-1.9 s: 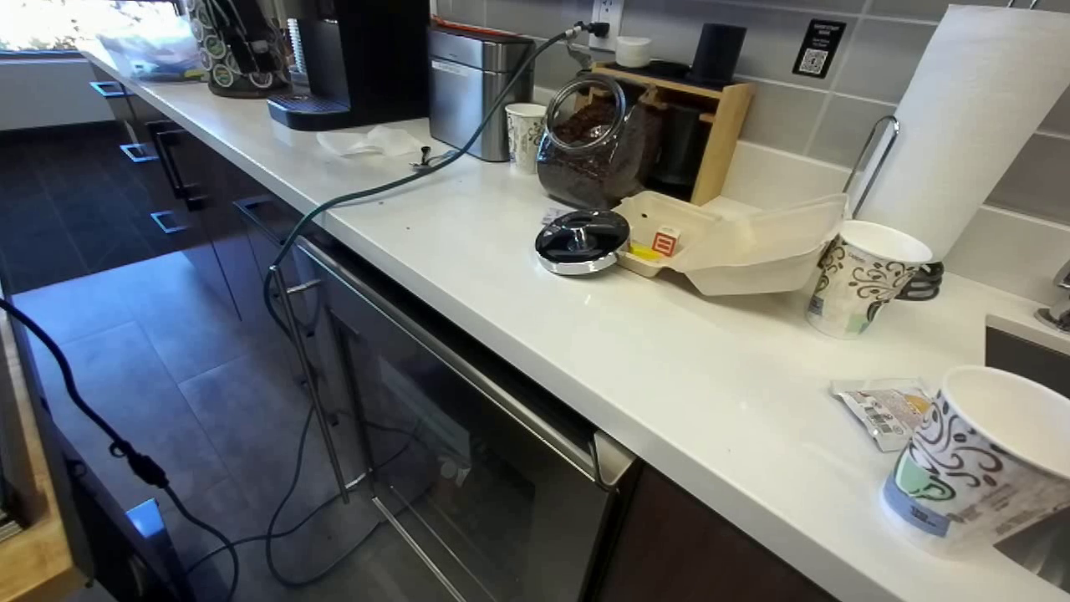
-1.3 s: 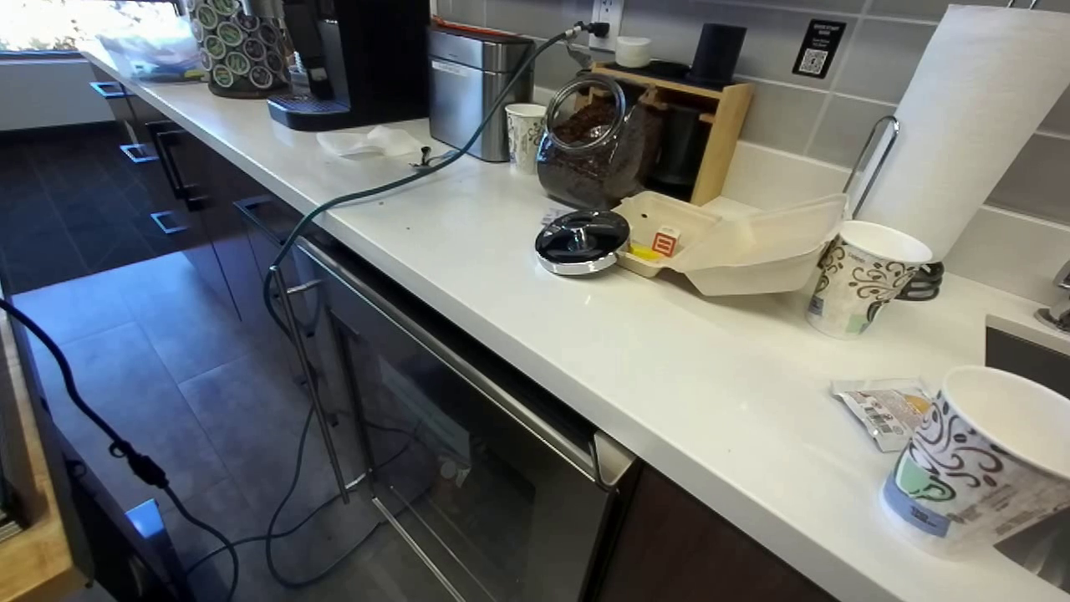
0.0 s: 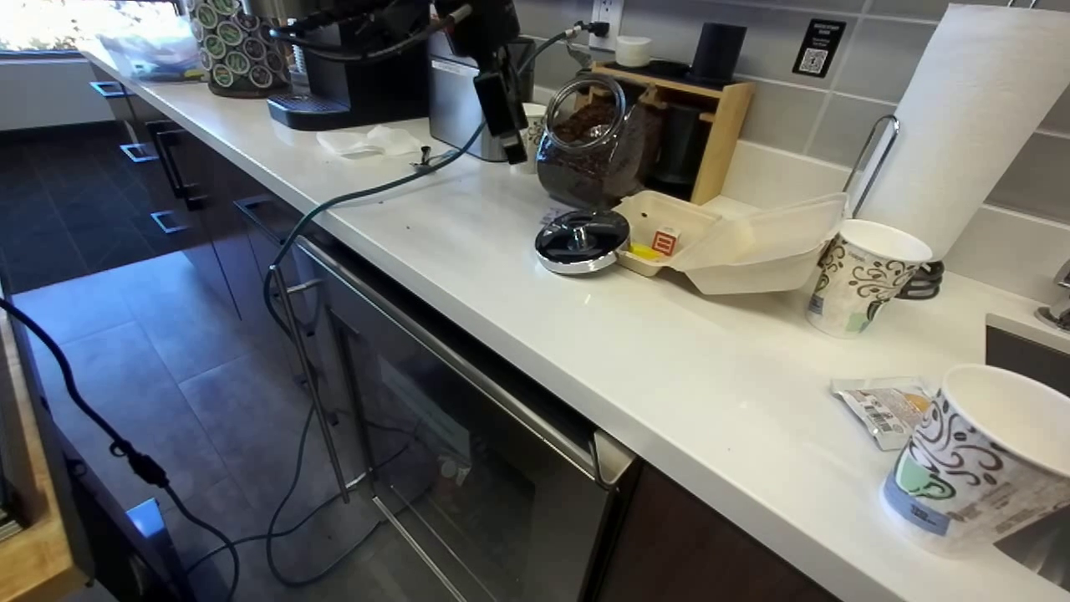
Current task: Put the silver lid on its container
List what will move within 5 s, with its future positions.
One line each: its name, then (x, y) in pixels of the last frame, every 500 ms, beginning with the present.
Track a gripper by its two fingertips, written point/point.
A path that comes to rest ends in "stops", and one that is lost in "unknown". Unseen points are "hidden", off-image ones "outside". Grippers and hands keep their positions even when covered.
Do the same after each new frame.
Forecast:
silver round lid: (582, 242) (582, 242) (582, 242) (582, 242) (580, 244) (571, 250) (565, 254) (563, 254) (562, 254) (565, 254) (573, 253)
gripper: (519, 161)/(519, 131) (557, 211)/(547, 183) (576, 219)/(559, 192) (589, 225)/(569, 201) (596, 239)/(579, 219) (601, 239)/(592, 228) (589, 235)/(587, 233) (590, 236)/(577, 220) (565, 247)/(549, 221) (553, 253)/(545, 232) (551, 246)/(550, 243)

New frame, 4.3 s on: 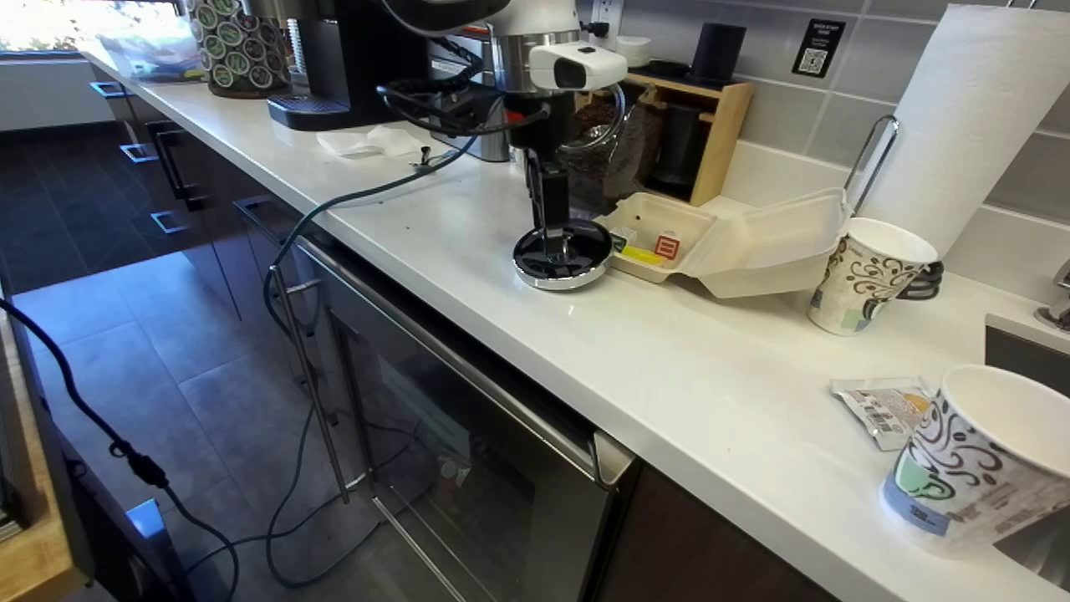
silver round lid: (562, 254) (570, 253) (579, 253) (580, 252) (580, 252) (580, 252) (581, 251) (591, 237) (587, 210) (544, 149) (533, 120)
gripper: (556, 253)/(543, 227) (551, 250)/(548, 240) (555, 243)/(552, 237) (560, 245)/(551, 220) (564, 240)/(553, 207) (577, 248)/(566, 215) (581, 253)/(574, 231) (587, 249)/(581, 232) (598, 214)/(589, 198) (541, 148)/(527, 129) (510, 112)/(498, 92)

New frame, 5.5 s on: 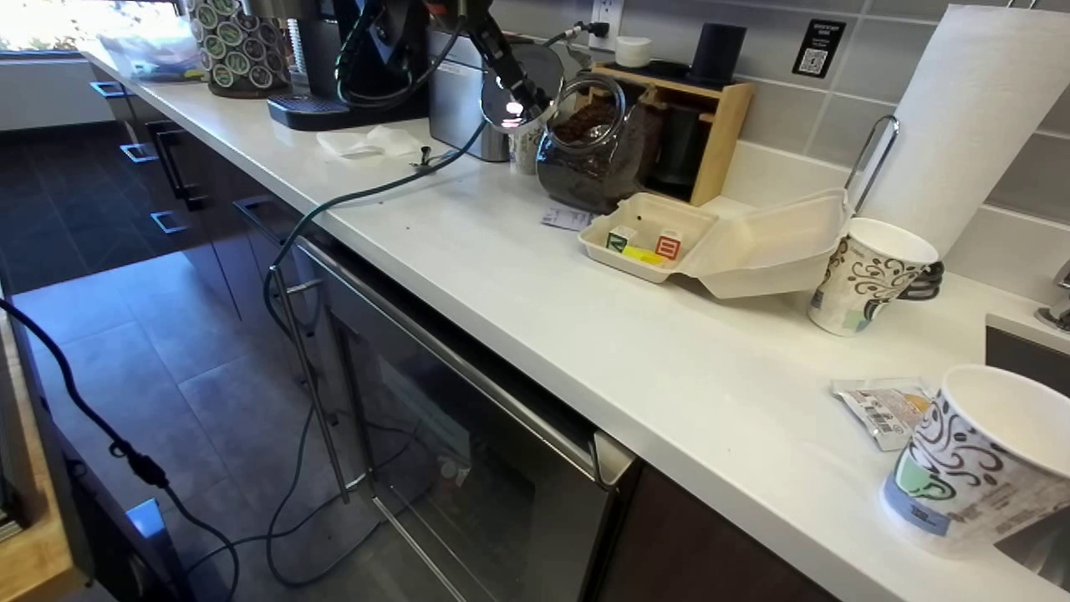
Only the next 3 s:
silver round lid: (522, 89) (544, 95) (566, 101) (587, 107) stops
gripper: (522, 94)/(510, 77) (566, 111)/(552, 95) (583, 101)/(567, 85) (590, 110)/(574, 94) (585, 119)/(569, 104) (585, 126)/(555, 96) (578, 111)/(543, 75)

